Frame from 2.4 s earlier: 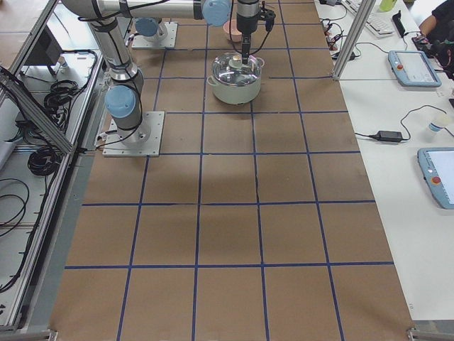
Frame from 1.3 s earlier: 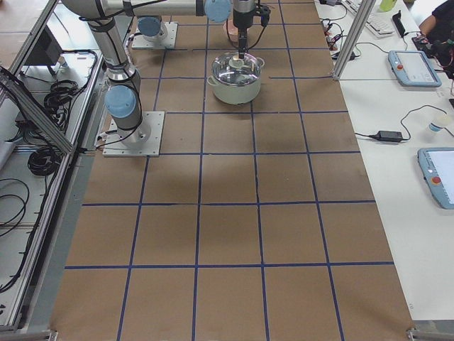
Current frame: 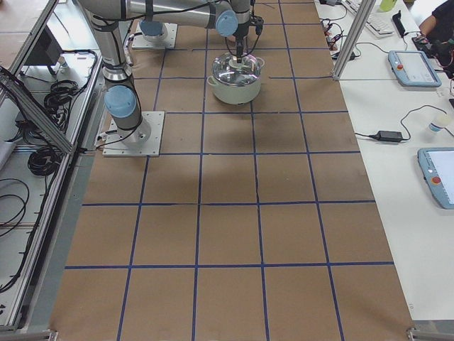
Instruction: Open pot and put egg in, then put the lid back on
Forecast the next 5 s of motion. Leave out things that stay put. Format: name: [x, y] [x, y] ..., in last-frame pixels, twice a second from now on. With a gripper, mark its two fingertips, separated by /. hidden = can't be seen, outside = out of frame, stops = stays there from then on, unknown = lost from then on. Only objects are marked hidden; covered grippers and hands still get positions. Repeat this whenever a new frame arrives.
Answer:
glass pot lid: [237, 68] [238, 67] [239, 67] [242, 68] [247, 71] [250, 75] [252, 80] [251, 80] [251, 79] [249, 78] [246, 77]
robot's left gripper: [238, 18]/[238, 27] [239, 21]/[238, 30] [238, 24]/[234, 32] [239, 24]/[233, 32] [239, 25]/[232, 32] [240, 26]/[232, 32] [241, 26]/[232, 33] [242, 27]/[232, 33] [242, 28]/[232, 34] stops
robot's right gripper: [239, 50]/[239, 62] [237, 56]/[237, 65] [238, 59]/[238, 65] [244, 50]/[244, 56] [250, 55]/[250, 62] [253, 66]/[254, 74] [253, 68]/[254, 76] [253, 68]/[255, 76] [252, 65]/[253, 73] [248, 62]/[249, 70] [247, 64]/[249, 72]

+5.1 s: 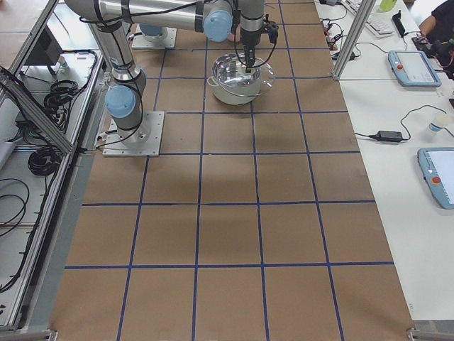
brown egg: hidden hidden hidden hidden hidden hidden hidden hidden [240, 55] [240, 63] [240, 67]
robot's left gripper: [242, 31]/[235, 35] [241, 32]/[236, 35] [241, 31]/[236, 34] [243, 28]/[238, 31] [245, 20]/[241, 24] [250, 17]/[247, 21] [248, 26]/[247, 32] [244, 40]/[243, 46] [243, 50]/[243, 55] [242, 54]/[242, 60] [241, 56]/[241, 61]

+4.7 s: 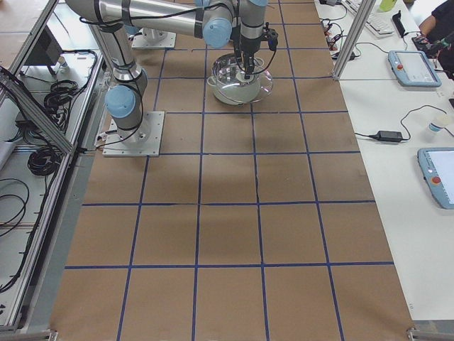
glass pot lid: [244, 83] [244, 83] [243, 83] [243, 83] [243, 83] [243, 83] [243, 83] [243, 83] [243, 74] [243, 63] [241, 60]
robot's left gripper: [241, 54]/[242, 60] [241, 56]/[241, 62] [244, 49]/[243, 58] [247, 25]/[247, 34] outside/[241, 6] outside outside outside stops
robot's right gripper: [246, 70]/[247, 78] [246, 70]/[247, 78] [246, 70]/[247, 79] [246, 70]/[247, 79] [246, 70]/[247, 79] [246, 70]/[247, 79] [246, 70]/[247, 78] [246, 70]/[247, 78] [245, 65]/[246, 73] [246, 50]/[246, 57] [243, 48]/[243, 55]

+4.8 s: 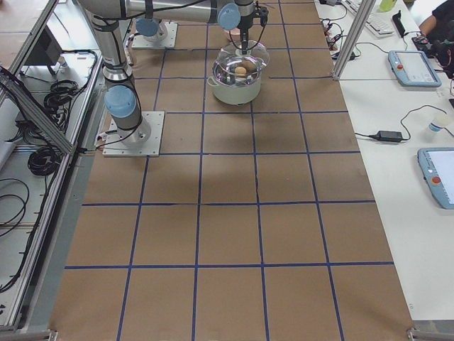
glass pot lid: [243, 58] [239, 64] [237, 66] stops
robot's right gripper: [244, 46]/[245, 54] [240, 53]/[240, 60] [237, 56]/[238, 63] [237, 55]/[237, 62] [237, 55]/[237, 62] [237, 55]/[237, 62] [237, 54]/[237, 62] [241, 52]/[241, 61] [252, 51]/[252, 64] [248, 50]/[248, 64] [246, 47]/[245, 61]

